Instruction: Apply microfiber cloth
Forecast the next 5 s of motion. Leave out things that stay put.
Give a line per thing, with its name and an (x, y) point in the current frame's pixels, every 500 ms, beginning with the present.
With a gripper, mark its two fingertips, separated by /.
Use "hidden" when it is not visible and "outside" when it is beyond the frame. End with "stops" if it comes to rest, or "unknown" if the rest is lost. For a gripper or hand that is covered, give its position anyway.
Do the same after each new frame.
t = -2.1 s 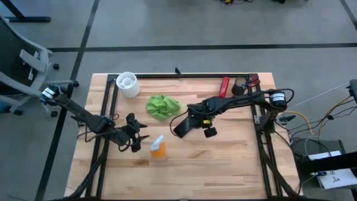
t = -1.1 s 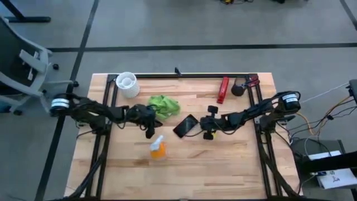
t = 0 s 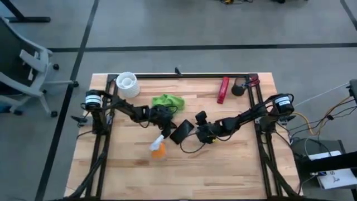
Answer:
smartphone with pink case: (182, 131) (181, 132) (180, 132) (180, 130) (179, 128) (179, 126) (179, 123) (178, 121) (177, 119) (176, 117) (177, 113)
left gripper: (175, 129)/(176, 127) (175, 129)/(176, 127) (175, 129)/(176, 127) (173, 132)/(175, 130) (171, 133)/(173, 131) (170, 131)/(174, 127) (171, 129)/(175, 122) (172, 127)/(178, 118) (174, 125)/(178, 118) (175, 122)/(177, 118) (176, 118)/(178, 116)
right gripper: (195, 133)/(194, 129) (191, 136)/(188, 130) (185, 137)/(182, 129) (184, 135)/(181, 128) (181, 131)/(181, 127) (180, 128)/(181, 125) (180, 126)/(181, 122) (180, 123)/(181, 120) (178, 122)/(180, 119) (182, 117)/(183, 113) (187, 110)/(188, 104)

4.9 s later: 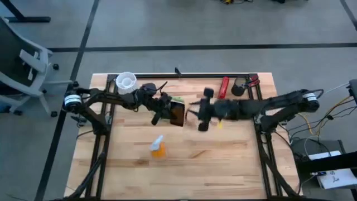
smartphone with pink case: (177, 113) (180, 113) (181, 113) (182, 113) (182, 113) (182, 112) (185, 111) (185, 113) (181, 116) (178, 119) (176, 120)
left gripper: (176, 118)/(177, 116) (180, 118)/(180, 115) (181, 118)/(182, 115) (182, 118)/(182, 115) (182, 118)/(182, 115) (182, 118)/(183, 114) (173, 120)/(175, 114) (163, 128)/(168, 119) (158, 137)/(165, 126) (152, 146)/(162, 133) (152, 150)/(163, 137)
right gripper: (187, 110)/(189, 104) (182, 107)/(182, 102) (179, 108)/(180, 103) (178, 107)/(178, 102) (177, 106)/(177, 102) (177, 105)/(177, 102) (181, 105)/(181, 102) (181, 108)/(181, 105) (178, 112)/(179, 110) (175, 117)/(176, 114) (173, 118)/(175, 116)

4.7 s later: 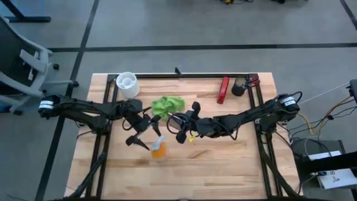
smartphone with pink case: (176, 121) (176, 120) (175, 119) (176, 120) (176, 121) (174, 120) (178, 118) (183, 119) (181, 117) (176, 112) (174, 124)
orange spray bottle: (158, 148) (158, 148) (158, 148) (159, 148) (161, 146) (161, 146) (163, 144) (160, 144) (156, 145) (152, 145) (148, 146)
left gripper: (150, 150)/(161, 136) (153, 150)/(164, 138) (154, 150)/(167, 140) (155, 150)/(168, 138) (157, 148)/(169, 136) (158, 147)/(168, 136) (158, 144)/(166, 137) (156, 146)/(166, 137) (152, 146)/(162, 136) (147, 145)/(158, 135) (143, 146)/(155, 137)
right gripper: (173, 118)/(175, 116) (173, 118)/(175, 115) (173, 117)/(175, 114) (174, 118)/(175, 115) (173, 119)/(175, 116) (171, 118)/(173, 115) (175, 116)/(177, 113) (179, 117)/(181, 114) (177, 115)/(178, 112) (173, 111)/(174, 108) (170, 124)/(170, 122)

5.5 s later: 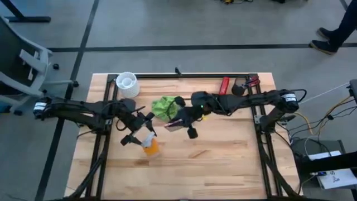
smartphone with pink case: (174, 125) (176, 117) (177, 110) (182, 115) (189, 124) (189, 125) (190, 126) (189, 125) (189, 124) (190, 126) (193, 133)
orange spray bottle: (151, 146) (155, 137) (157, 133) (157, 133) (158, 133) (159, 134) (158, 134) (159, 132) (161, 130) (165, 137) (165, 141)
left gripper: (145, 146)/(157, 136) (150, 138)/(159, 127) (153, 133)/(161, 121) (153, 134)/(161, 121) (154, 135)/(162, 120) (156, 138)/(165, 125) (154, 137)/(163, 123) (156, 128)/(161, 113) (160, 119)/(161, 103) (161, 128)/(166, 114) (152, 130)/(158, 114)
right gripper: (171, 124)/(170, 122) (173, 116)/(172, 113) (174, 108)/(172, 106) (180, 113)/(178, 110) (187, 122)/(185, 120) (188, 123)/(185, 120) (188, 123)/(186, 121) (187, 123)/(185, 120) (186, 122)/(184, 119) (189, 125)/(187, 123) (195, 132)/(192, 131)

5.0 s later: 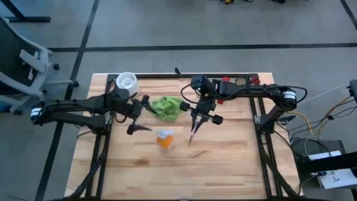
orange spray bottle: (165, 141) (165, 141) (164, 142) (162, 146) stops
left gripper: (152, 130)/(158, 114) (152, 137)/(163, 125) (151, 144)/(164, 133) (149, 146)/(163, 136) (150, 144)/(165, 135) (152, 141)/(168, 136) (152, 142)/(170, 140) (155, 148)/(171, 144) (156, 151)/(173, 147) (156, 154)/(173, 149) (156, 154)/(173, 149)
right gripper: (195, 132)/(192, 131) (194, 132)/(191, 131) (192, 131)/(189, 130) (191, 130)/(188, 129) (190, 130)/(187, 129) (188, 130)/(185, 128) (187, 129)/(184, 127) (187, 128)/(184, 127) (192, 133)/(189, 132) (197, 136)/(194, 136) (197, 136)/(194, 136)

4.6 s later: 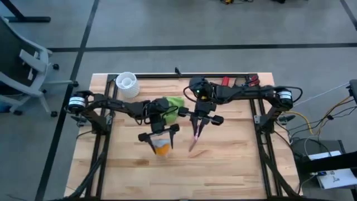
smartphone with pink case: (194, 140) (192, 140) (188, 140) (188, 140) (188, 140) (195, 142) (200, 141) (194, 133) (192, 128) (195, 126) (196, 123)
orange spray bottle: (162, 148) (162, 148) (162, 148) (162, 148) (162, 146) (161, 144) (161, 141) (163, 139) stops
left gripper: (156, 154)/(172, 149) (156, 154)/(173, 149) (156, 154)/(173, 149) (157, 154)/(171, 149) (159, 151)/(171, 147) (158, 148)/(170, 143) (158, 143)/(169, 136) (163, 135)/(173, 124) (166, 121)/(174, 109) (170, 106)/(174, 96) (172, 105)/(173, 96)
right gripper: (198, 137)/(195, 136) (196, 136)/(194, 136) (192, 137)/(189, 136) (191, 137)/(188, 136) (192, 137)/(189, 136) (199, 141)/(196, 140) (202, 141)/(199, 140) (194, 132)/(192, 130) (189, 126)/(187, 124) (191, 125)/(189, 123) (193, 121)/(190, 119)

